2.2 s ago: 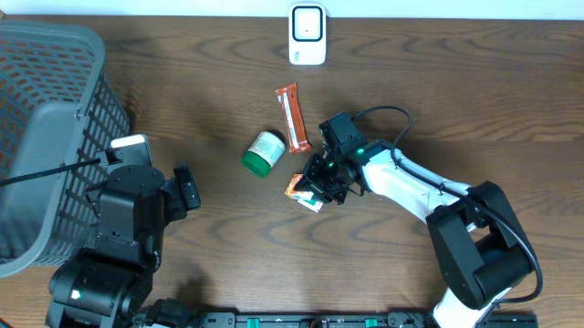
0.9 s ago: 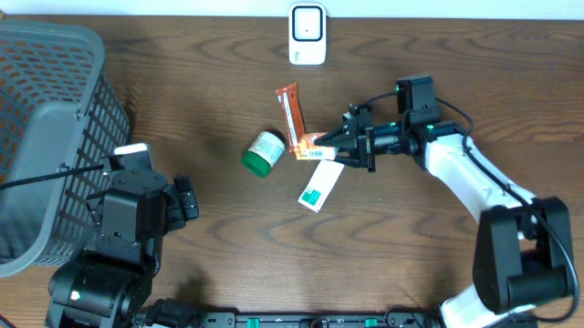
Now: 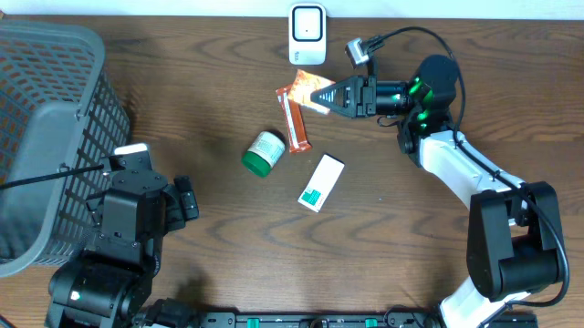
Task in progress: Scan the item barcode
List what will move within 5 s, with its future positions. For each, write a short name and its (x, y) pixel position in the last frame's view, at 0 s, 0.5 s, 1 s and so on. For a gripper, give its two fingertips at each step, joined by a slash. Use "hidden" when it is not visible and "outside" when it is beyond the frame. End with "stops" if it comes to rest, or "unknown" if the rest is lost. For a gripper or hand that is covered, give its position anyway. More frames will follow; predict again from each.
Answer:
small orange box: (309, 91) (322, 84) (337, 67) (329, 26) (324, 9) (323, 10) hidden hidden (558, 174) (556, 170) (553, 163)
robot's right gripper: (312, 97)/(311, 98) (322, 83)/(324, 83) (331, 67)/(338, 67) (321, 20)/(328, 19) (313, 6)/(321, 5) (312, 18)/(320, 17) (360, 8)/(367, 7) (552, 92)/(558, 95) (573, 164)/(579, 169) (580, 122)/outside (452, 96)/(495, 119)

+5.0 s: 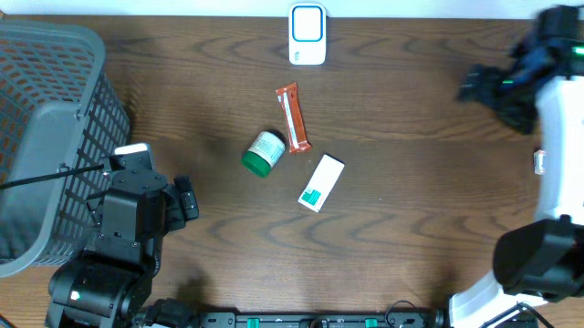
robot's right gripper: (452, 96)/(495, 119) (323, 151)/(366, 173) (300, 182)/(335, 208) (296, 187)/(330, 211) (304, 198)/(326, 207) (320, 204)/(340, 200) (326, 206)/(341, 200) (319, 209)/(330, 205) (325, 207)/(334, 205) (326, 209)/(331, 210) (324, 206)/(327, 206)

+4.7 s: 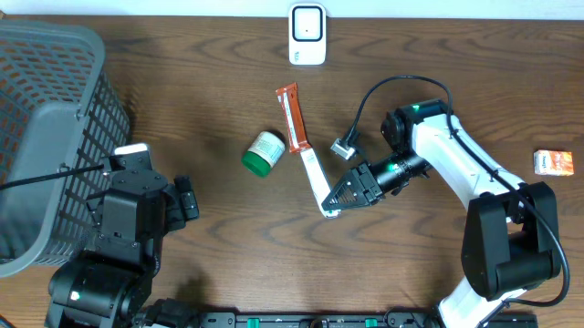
flat white and green box: (320, 182) (316, 175) (328, 126) (340, 78) (345, 36) (338, 12) (327, 13) (340, 12) (429, 13) (486, 28) (531, 64)
robot's right gripper: (325, 207)/(328, 208) (321, 197)/(323, 195) (328, 154)/(338, 150) (334, 111)/(348, 106) (350, 52)/(365, 47) (346, 35)/(359, 29) (339, 27)/(346, 20) (355, 24)/(361, 17) (442, 21)/(449, 16) (498, 51)/(506, 46) (552, 64)/(565, 63)

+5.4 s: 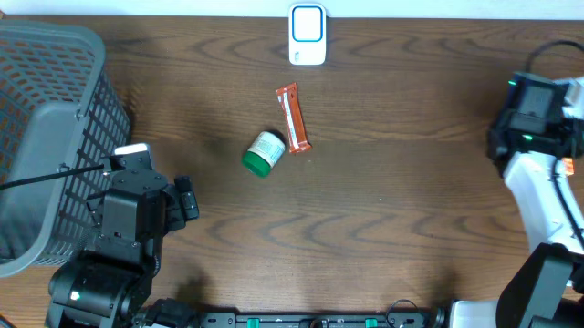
flat white and green box: (576, 98) hidden hidden (576, 192) stops
robot's right gripper: (581, 139)/outside outside (561, 190)/outside (582, 116)/outside (376, 101)/(418, 112) (294, 156)/(331, 138) (269, 154)/(302, 127) (255, 168)/(285, 138) (252, 171)/(280, 141) (248, 168)/(274, 138) (248, 164)/(269, 140)

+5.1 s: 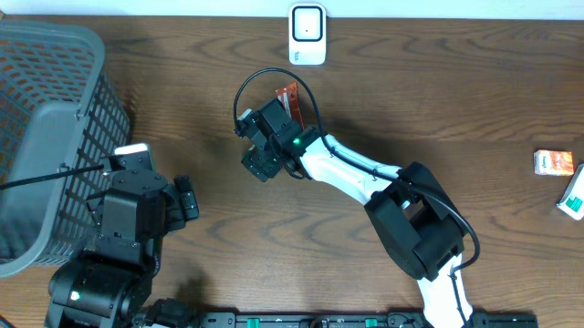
white jar with green lid: hidden hidden (292, 164) (315, 162) (316, 168) (312, 164) (314, 155) (321, 150) (317, 161) (313, 172) (313, 178)
robot's right gripper: (249, 165)/(270, 141) (254, 178)/(276, 157) (280, 167)/(297, 161) (307, 166)/(311, 164) (311, 180)/(303, 159) (309, 175)/(298, 150) (311, 165)/(302, 143) (318, 154)/(312, 139) (305, 177)/(304, 162) (300, 182)/(315, 169) (298, 183)/(324, 167)

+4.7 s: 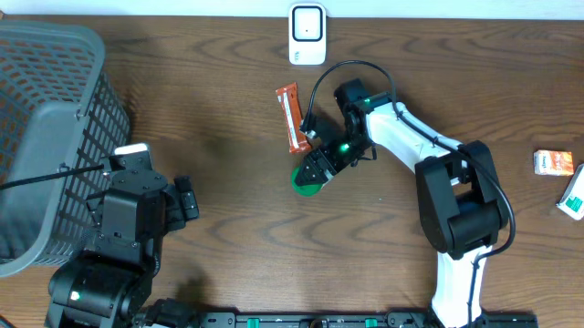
white jar with green lid: (311, 177) (314, 179) (317, 182) (317, 182) (316, 182) (315, 179) (313, 173) (308, 163) (303, 154) (302, 155) (304, 160)
red-orange wrapped snack bar: (293, 118) (293, 118) (293, 118) (293, 118) (293, 118) (293, 118) (293, 118) (291, 114) (288, 107) stops
robot's right gripper: (299, 181)/(317, 168) (296, 184)/(324, 167) (288, 175)/(320, 153) (313, 178)/(346, 162) (328, 180)/(335, 177) (329, 202)/(336, 198) (319, 191)/(328, 187) (313, 175)/(324, 169) (302, 163)/(317, 156) (284, 157)/(322, 138) (284, 157)/(324, 143)

